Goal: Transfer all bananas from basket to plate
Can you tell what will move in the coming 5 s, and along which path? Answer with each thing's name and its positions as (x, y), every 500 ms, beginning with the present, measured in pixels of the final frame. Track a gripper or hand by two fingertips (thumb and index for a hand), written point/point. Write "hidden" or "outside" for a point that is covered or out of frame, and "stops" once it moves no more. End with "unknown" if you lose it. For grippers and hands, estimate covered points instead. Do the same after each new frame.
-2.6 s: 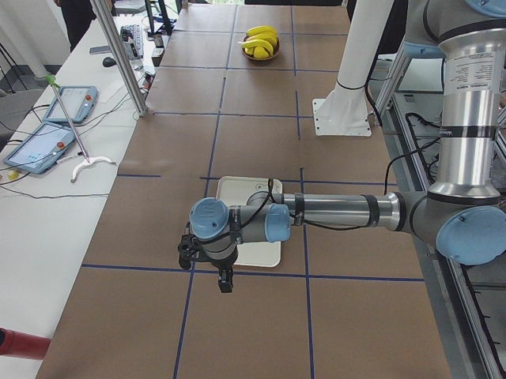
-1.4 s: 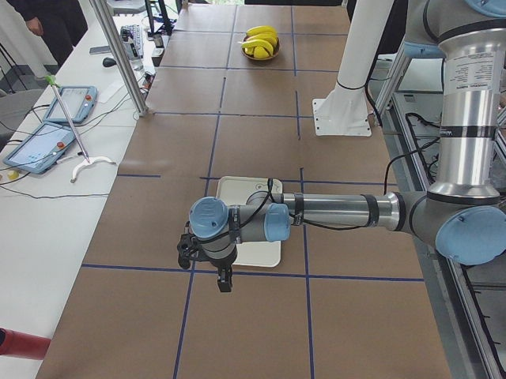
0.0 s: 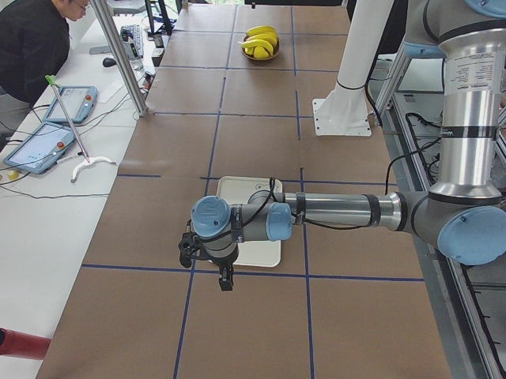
yellow banana: (262, 31) (262, 31) (262, 31) (262, 31) (262, 31) (260, 26) (257, 17) (253, 8) (249, 12) (250, 40) (252, 66)
person's right hand: outside outside (77, 45)/(79, 48) (85, 47)/(89, 49) (97, 49)/(102, 51) (104, 50)/(109, 51) stops
robot's left gripper: (230, 284)/(231, 254) (231, 284)/(231, 254) (231, 283)/(231, 254) (230, 283)/(231, 254) (229, 282)/(230, 253) (228, 281)/(229, 252) (228, 281)/(229, 252) (226, 278)/(228, 249) (213, 237)/(217, 212) (210, 180)/(211, 158) (217, 128)/(213, 107)
robot's right gripper: (255, 10)/(255, 5) (262, 19)/(262, 14) (265, 25)/(265, 20) (267, 30)/(266, 24) (268, 32)/(267, 27) (268, 32)/(267, 29) (264, 23)/(264, 21) (258, 6)/(258, 4) (246, 20)/(246, 19) (249, 49)/(249, 49) (259, 66)/(259, 66)

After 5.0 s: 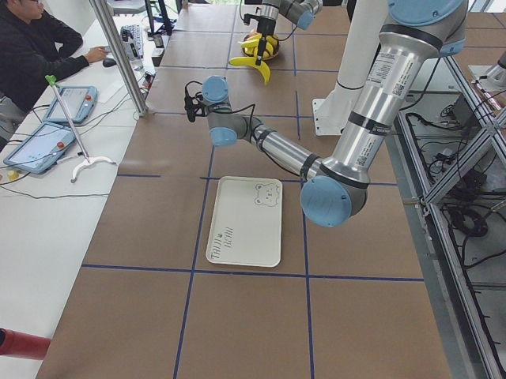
yellow banana: (251, 66) (254, 69) (256, 72) (259, 75) (259, 76) (255, 86) (239, 137) (231, 175) (234, 198) (237, 221) (239, 237)
robot's left gripper: (217, 130)/(213, 109) (228, 96)/(222, 75) (247, 85)/(241, 65) (255, 82)/(250, 63) (254, 78)/(252, 71) (247, 83)/(245, 75) (227, 124)/(225, 117) (225, 198)/(224, 190) (224, 242)/(223, 233) (225, 243)/(224, 234) (233, 240)/(232, 231)
robot's right gripper: (258, 65)/(258, 65) (265, 76)/(265, 77) (265, 77)/(265, 78) (266, 77)/(265, 78) (267, 76)/(266, 78) (268, 71)/(267, 74) (263, 60)/(263, 62) (258, 54)/(260, 54) stops

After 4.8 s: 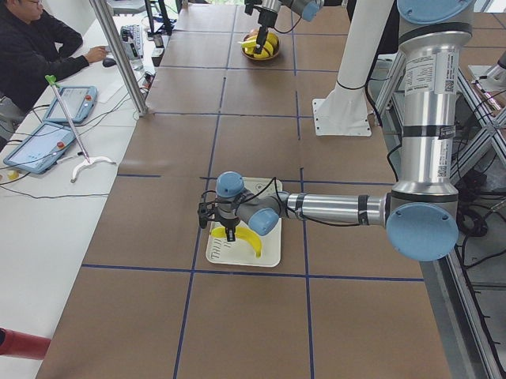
robot's left gripper: (231, 239)/(231, 231) (233, 243)/(233, 224) (232, 226)/(231, 204) (231, 209)/(229, 187) (229, 202)/(228, 180) (227, 199)/(226, 177) stops
robot's right gripper: (257, 55)/(259, 54) (257, 55)/(259, 54) (254, 50)/(256, 48) (260, 44)/(259, 39) (267, 40)/(266, 32) (265, 45)/(266, 37) (265, 47)/(266, 39) (265, 48)/(267, 40) (264, 49)/(265, 42) (263, 48)/(264, 45) (261, 38)/(262, 36)

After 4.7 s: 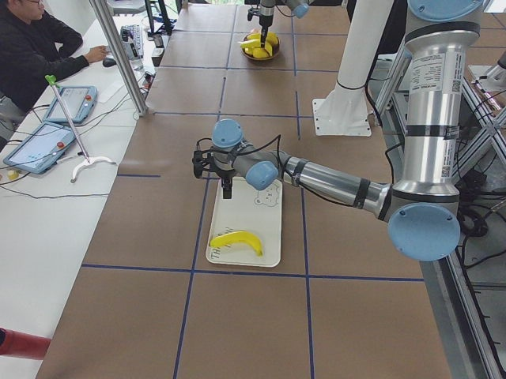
yellow banana: (257, 45) (254, 46) (252, 48) (251, 50) (257, 59) (262, 66) (261, 67) (259, 69) (256, 75) (249, 99) (247, 154)
robot's left gripper: (227, 196)/(227, 173) (227, 194)/(226, 172) (218, 167)/(217, 145) (231, 122)/(227, 101) (243, 88)/(237, 67) (249, 78)/(244, 58) (252, 77)/(247, 58) (252, 74)/(250, 67) (248, 79)/(246, 73) (239, 117)/(237, 110) (234, 173)/(232, 166)
robot's right gripper: (263, 47)/(264, 44) (259, 32)/(260, 30) (255, 38)/(255, 38) (258, 52)/(258, 52) (267, 63)/(266, 64) (268, 68)/(267, 68) (268, 68)/(267, 69) (268, 67)/(267, 68) (268, 60)/(266, 64) (263, 55)/(262, 58) (259, 54)/(259, 56)

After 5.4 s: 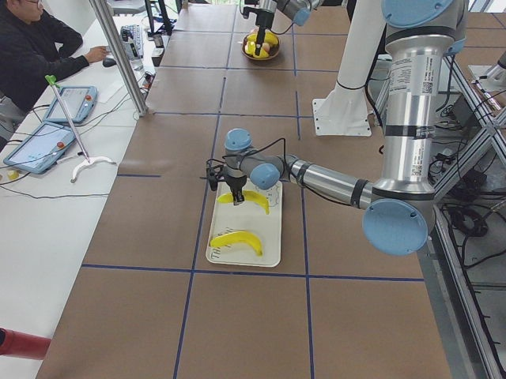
yellow banana: (246, 198) (244, 210) (243, 222) stops
yellow banana: (263, 39) (263, 39) (263, 39) (263, 39) (263, 39) (263, 39) (263, 37) (261, 35) (260, 34) (258, 42) (257, 50)
robot's left gripper: (237, 203)/(235, 197) (235, 220)/(233, 214) (233, 219)/(230, 203) (237, 183)/(234, 166) (236, 160)/(232, 143) (237, 156)/(232, 139) (237, 155)/(232, 138) (238, 154)/(233, 138) (238, 152)/(233, 135) (237, 129)/(233, 111) (240, 100)/(234, 80)
robot's right gripper: (258, 55)/(258, 56) (257, 54)/(257, 56) (256, 53)/(257, 54) (257, 43)/(260, 42) (264, 37)/(265, 31) (268, 40)/(267, 29) (268, 45)/(267, 34) (267, 42)/(266, 37) (264, 35)/(263, 32) (256, 39)/(255, 38) (258, 48)/(258, 49)

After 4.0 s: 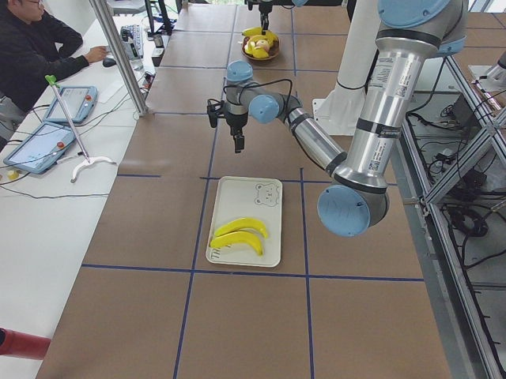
yellow banana: (260, 33) (259, 41) (257, 49) (259, 59) (265, 70) (266, 74) (266, 74) (265, 75) (257, 91) (247, 121) (249, 165)
robot's left gripper: (238, 152)/(234, 136) (238, 130)/(234, 113) (240, 101)/(234, 81) (246, 87)/(240, 67) (257, 83)/(251, 64) (261, 81)/(256, 62) (260, 76)/(258, 69) (259, 77)/(257, 70) (245, 92)/(243, 86) (234, 134)/(231, 129) (241, 179)/(238, 174)
robot's right gripper: (264, 35)/(263, 32) (257, 39)/(256, 38) (258, 47)/(257, 47) (272, 71)/(271, 71) (276, 76)/(275, 76) (276, 75)/(275, 76) (274, 75)/(273, 75) (273, 70)/(273, 72) (272, 64)/(272, 67) (265, 60)/(265, 61) (254, 57)/(255, 55)

